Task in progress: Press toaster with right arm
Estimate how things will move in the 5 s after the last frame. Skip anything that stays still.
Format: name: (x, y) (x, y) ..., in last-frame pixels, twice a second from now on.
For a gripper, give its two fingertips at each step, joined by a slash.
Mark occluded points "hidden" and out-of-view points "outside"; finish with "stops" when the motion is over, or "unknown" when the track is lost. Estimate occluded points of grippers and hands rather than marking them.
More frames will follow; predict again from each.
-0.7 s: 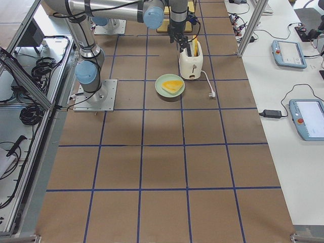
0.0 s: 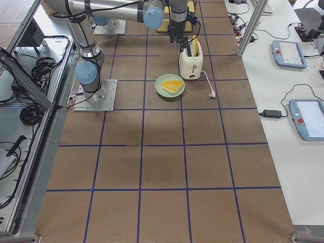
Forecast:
black robot gripper: (180, 52)/(182, 51) (181, 52)/(183, 52) (183, 54)/(185, 53) (188, 60)/(190, 59) (193, 66)/(195, 66) (194, 67)/(196, 67) (194, 69)/(196, 69) (194, 71)/(196, 71) (194, 74)/(196, 74) stops

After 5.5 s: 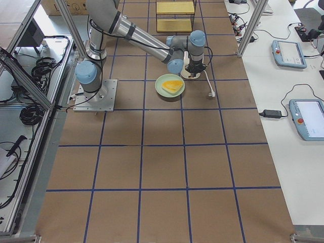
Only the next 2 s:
black robot gripper: (192, 76)/(194, 76) (192, 71)/(200, 71) (189, 64)/(196, 64) (182, 56)/(187, 56) (177, 50)/(179, 50)

